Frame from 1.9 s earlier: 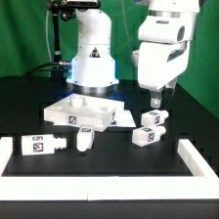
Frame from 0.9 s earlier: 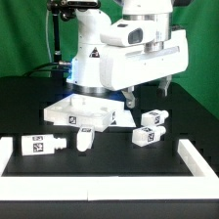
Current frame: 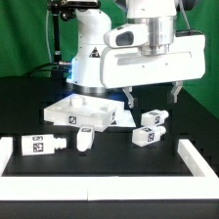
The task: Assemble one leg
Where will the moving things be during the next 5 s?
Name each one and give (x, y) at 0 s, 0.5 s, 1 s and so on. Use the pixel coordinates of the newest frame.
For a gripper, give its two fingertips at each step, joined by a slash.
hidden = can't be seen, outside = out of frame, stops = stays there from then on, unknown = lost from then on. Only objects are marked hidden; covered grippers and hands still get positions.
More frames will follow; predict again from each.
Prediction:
white table leg with markers: (149, 136) (149, 136) (149, 136) (149, 136) (154, 132) (162, 126) (173, 122) (187, 119) (187, 123) (183, 122) (181, 121)
gripper: (137, 107)/(168, 103) (134, 118)/(165, 118) (131, 120)/(161, 121) (127, 135)/(155, 138) (132, 136)/(156, 139) (146, 133)/(159, 134) (180, 122)/(192, 123) (180, 123)/(193, 123) (181, 126)/(193, 127) (179, 126)/(190, 126) (175, 124)/(187, 124)

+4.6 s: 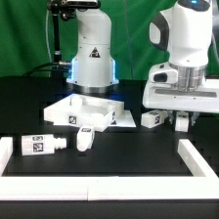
gripper: (177, 124)/(189, 125) (175, 124)/(186, 125) (169, 123)/(191, 124) (143, 92)/(170, 91) (125, 88)/(153, 86) (104, 90)/(131, 86) (93, 95)/(118, 90) (80, 100)/(100, 93) (66, 108)/(83, 100) (58, 120)/(73, 111) (59, 125)/(73, 117)

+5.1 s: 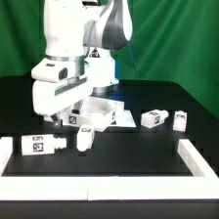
white square tabletop: (85, 112) (85, 112) (86, 114) (91, 99) (103, 91) (116, 99) (129, 107) (134, 114) (138, 123) (143, 136) (147, 149)
gripper: (59, 126)/(73, 117) (62, 124)/(71, 120) (66, 122)/(67, 122) (67, 100)/(68, 100) (70, 95)/(72, 95) (72, 99)/(74, 98) (78, 102)/(81, 102) (89, 115)/(92, 115) (91, 126)/(94, 126) (103, 150)/(106, 150) (103, 160)/(106, 160)

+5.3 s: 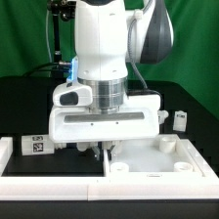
gripper: (103, 160)/(106, 160) (105, 161)/(108, 161) (105, 161)/(108, 161) (93, 155)/(121, 153) (112, 121)/(146, 119) (120, 121)/(154, 120) (148, 115)/(181, 116) (154, 111)/(186, 114) (171, 110)/(202, 114) (173, 114)/(203, 117) (173, 115)/(202, 118)

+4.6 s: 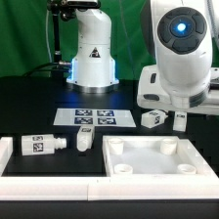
white table leg with markers: (180, 121) (180, 121) (180, 121) (180, 121) (180, 121) (180, 121) (179, 119) (167, 97) (168, 90) (168, 94) (173, 100)
gripper: (173, 114)/(202, 117) (173, 117)/(202, 120) (175, 116)/(202, 119) (168, 119)/(195, 122) (168, 123)/(194, 126) (173, 123)/(194, 125) (176, 122)/(188, 123) (152, 93)/(166, 93) (161, 86)/(175, 85) (151, 84)/(167, 82) (160, 80)/(177, 78)

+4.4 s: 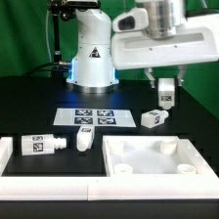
white table leg with markers: (167, 93) (172, 99) (177, 105) (180, 109) (174, 111) (175, 118) (186, 134) (195, 144) (194, 144) (192, 144) (191, 150)
gripper: (156, 86)/(171, 85) (157, 79)/(173, 77) (170, 95)/(186, 93) (173, 93)/(189, 91) (163, 93)/(180, 93) (171, 107)/(188, 107) (183, 123)/(200, 122) (191, 127)/(207, 126) (190, 127)/(205, 126) (186, 128)/(202, 127) (186, 133)/(201, 132)

